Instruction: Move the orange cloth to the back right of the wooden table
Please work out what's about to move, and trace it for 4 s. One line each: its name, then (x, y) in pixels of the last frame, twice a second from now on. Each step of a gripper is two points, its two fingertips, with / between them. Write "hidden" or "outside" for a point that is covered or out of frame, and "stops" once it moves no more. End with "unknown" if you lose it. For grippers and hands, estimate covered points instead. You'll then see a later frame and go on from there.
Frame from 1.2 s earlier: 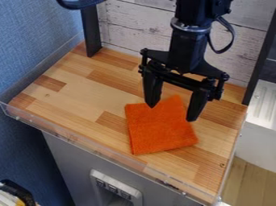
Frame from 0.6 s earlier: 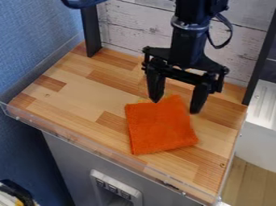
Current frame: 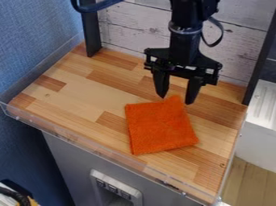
orange cloth: (160, 126) (160, 125) (162, 122) (164, 120) (171, 113) (177, 108) (182, 104) (189, 99) (195, 93)
black robot gripper: (163, 98)/(188, 105) (159, 111)/(167, 113) (159, 117)/(165, 118) (158, 123)/(163, 124) (164, 118)/(169, 119) (169, 113)/(174, 114) (170, 104)/(180, 106) (165, 86)/(187, 92) (160, 68)/(194, 77)

